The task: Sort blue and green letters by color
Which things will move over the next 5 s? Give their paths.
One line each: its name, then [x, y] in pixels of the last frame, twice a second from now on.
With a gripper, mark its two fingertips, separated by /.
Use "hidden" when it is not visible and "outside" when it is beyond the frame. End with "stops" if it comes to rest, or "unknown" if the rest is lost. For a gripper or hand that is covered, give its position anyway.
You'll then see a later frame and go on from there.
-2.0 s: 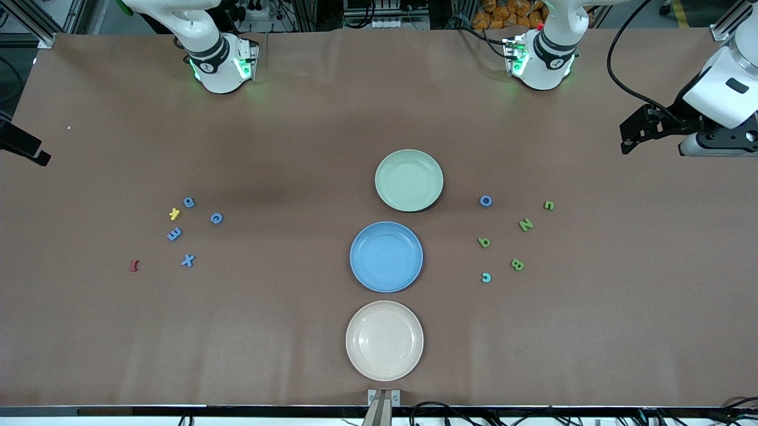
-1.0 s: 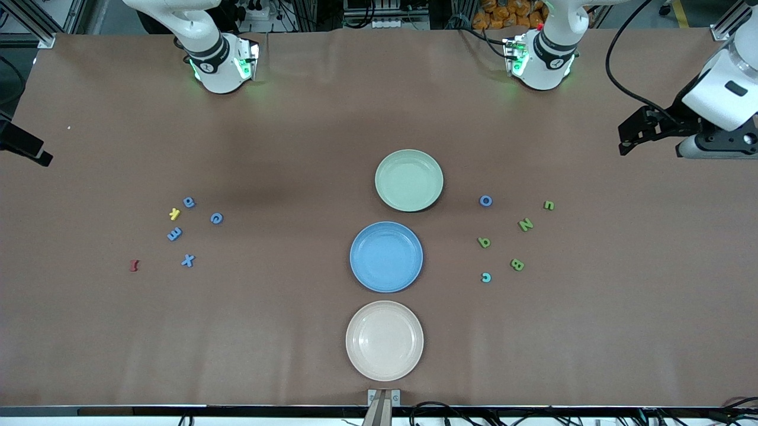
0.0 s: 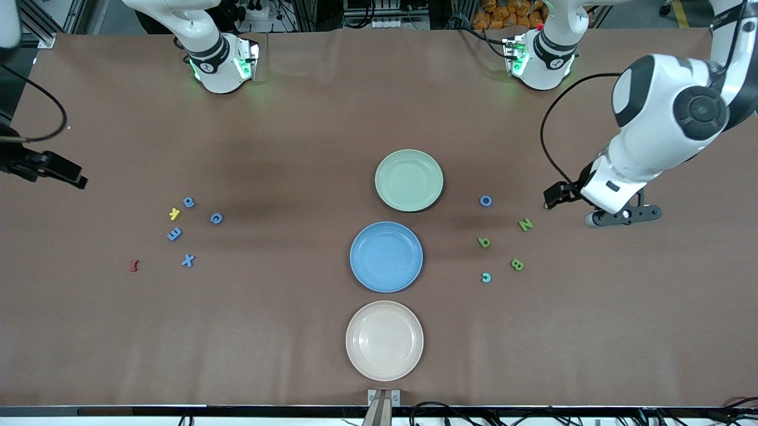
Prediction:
robot's left gripper: [550, 206]/[588, 202] [508, 228]/[540, 219] [491, 241]/[519, 228] [479, 243]/[505, 229] [476, 244]/[502, 231] [476, 245]/[497, 235] [480, 244]/[488, 240] [481, 247]/[489, 243] [460, 228]/[468, 224] [427, 197]/[435, 193] [412, 184]/[431, 175]
robot's right gripper: [40, 178]/[84, 184] [117, 202]/[153, 212] [163, 207]/[194, 219] [191, 212]/[218, 223] [202, 207]/[227, 218] [203, 210]/[227, 221] [206, 213]/[228, 224] [212, 217]/[221, 222] [210, 223]/[220, 227] [228, 235]/[238, 237] [274, 239]/[286, 239]

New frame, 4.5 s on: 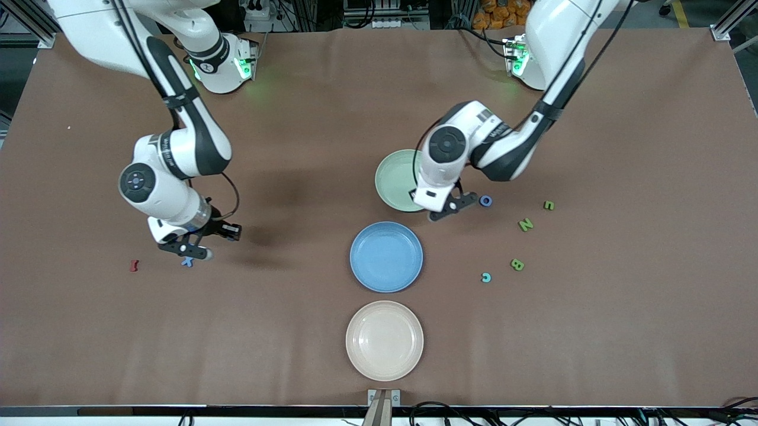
robot's left gripper: [427, 198]/[436, 194] [412, 184]/[431, 175] [439, 225]/[465, 208] [491, 253]/[517, 234] [516, 247]/[546, 236] [534, 218]/[566, 215] [531, 201]/[562, 206] [535, 198]/[565, 207] [541, 202]/[571, 210] [538, 201]/[567, 209] [546, 204]/[556, 207]
robot's right gripper: [227, 235]/[237, 237] [273, 239]/[284, 239] [327, 249]/[339, 248] [364, 244]/[375, 242] [361, 239]/[388, 236] [333, 249]/[364, 245] [265, 258]/[298, 256] [194, 253]/[225, 260] [169, 254]/[198, 265] stops

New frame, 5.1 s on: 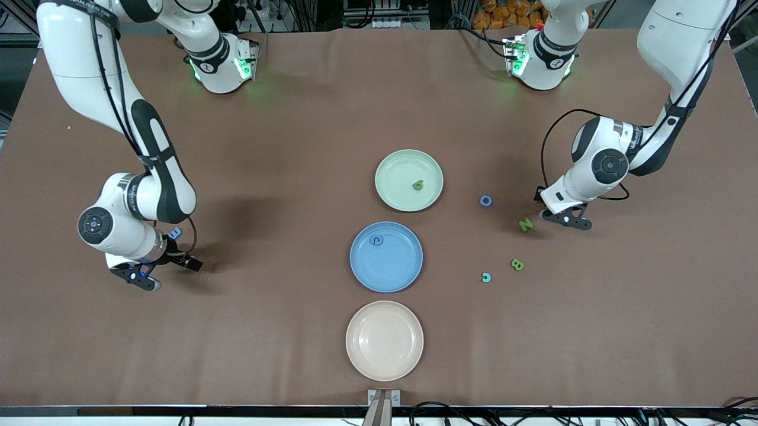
blue letter X: hidden hidden [200, 264] [227, 264] [275, 259] [325, 253] [368, 252] [375, 252] stops
robot's left gripper: [545, 204]/[556, 206] [536, 203]/[547, 205] [521, 211]/[530, 212] [499, 211]/[508, 211] [458, 198]/[467, 197] [427, 185]/[436, 184] [420, 184]/[443, 180] [458, 227]/[488, 216] [497, 246]/[525, 232] [518, 244]/[545, 230] [518, 237]/[543, 222]
robot's right gripper: [173, 253]/[198, 266] [181, 256]/[196, 263] [188, 259]/[195, 262] [215, 266]/[224, 268] [263, 264]/[272, 265] [321, 250]/[330, 250] [364, 244]/[373, 242] [363, 247]/[385, 243] [351, 253]/[382, 248] [300, 263]/[331, 262] [243, 261]/[272, 266]

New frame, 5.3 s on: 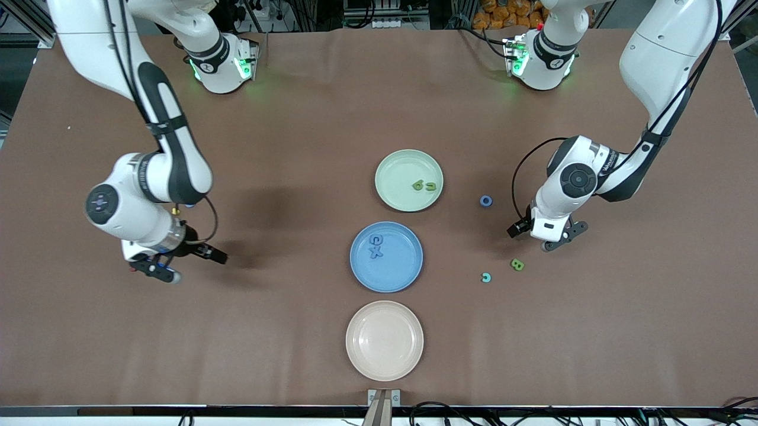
blue letter E: hidden [174, 234] [174, 234] [174, 234] [174, 234] [174, 234] [177, 235] [183, 234] [199, 238] hidden hidden
robot's left gripper: [515, 234]/[540, 219] [515, 233]/[533, 222] [519, 230]/[528, 225] [500, 232]/[509, 226] [463, 219]/[471, 214] [418, 192]/[427, 187] [415, 200]/[439, 187] [452, 237]/[477, 221] [486, 264]/[507, 244] [504, 273]/[522, 251] [504, 273]/[522, 250]
robot's right gripper: [199, 250]/[225, 261] [161, 234]/[186, 249] [162, 229]/[184, 245] [161, 230]/[183, 247] [163, 231]/[183, 248] [169, 232]/[184, 245] [172, 235]/[184, 244] [176, 237]/[182, 242] [192, 237]/[199, 242] [228, 251]/[236, 254] [286, 256]/[295, 256]

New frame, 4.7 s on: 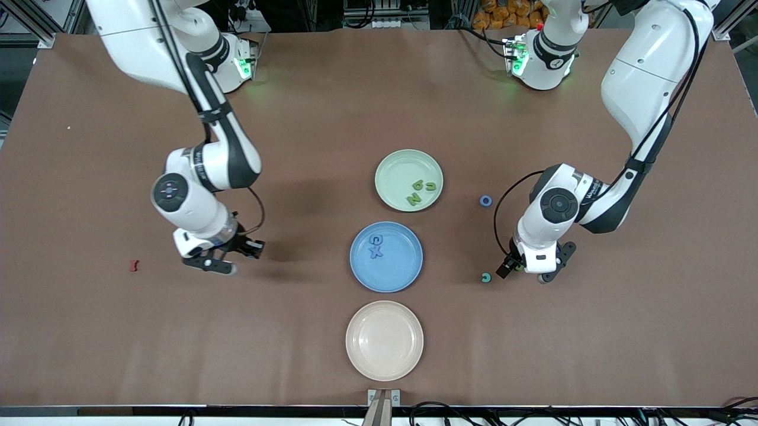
green capital B: [518, 264] [518, 264] hidden hidden hidden hidden hidden hidden [402, 181] stops
robot's left gripper: [504, 273]/[521, 250] [505, 273]/[523, 250] [513, 270]/[524, 257] [517, 268]/[523, 261] [504, 260]/[510, 254] [452, 230]/[459, 224] [407, 193]/[415, 188] [395, 187]/[413, 175] [437, 223]/[462, 204] [484, 240]/[510, 222] [504, 220]/[534, 204]
robot's right gripper: [248, 253]/[257, 255] [308, 258]/[317, 257] [348, 260]/[358, 259] [355, 252]/[380, 245] [328, 254]/[359, 246] [271, 256]/[303, 251] [212, 252]/[244, 253] [164, 231]/[192, 241] [162, 213]/[185, 232] [168, 203]/[187, 223] [171, 195]/[188, 215]

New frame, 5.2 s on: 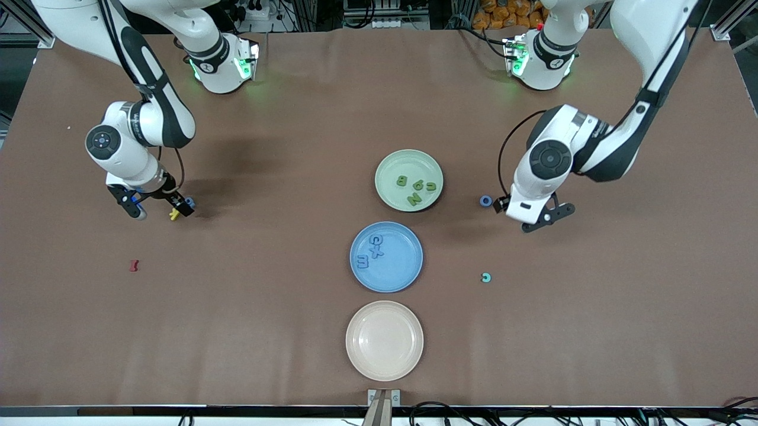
blue letter g: [188, 202] [188, 202] [188, 202] hidden hidden hidden hidden hidden [370, 253] stops
robot's left gripper: [506, 208]/[536, 194] [529, 195]/[562, 185] [564, 202]/[600, 193] [597, 190]/[642, 185] [611, 177]/[659, 174] [611, 170]/[661, 173] stops
robot's right gripper: [173, 192]/[190, 212] [175, 191]/[192, 210] [178, 192]/[194, 210] [186, 199]/[194, 207] [198, 204]/[205, 211] [223, 217]/[233, 223] [278, 225]/[288, 229] [329, 238]/[340, 240] [362, 247]/[375, 248] [352, 246]/[382, 247] [309, 257]/[342, 256]

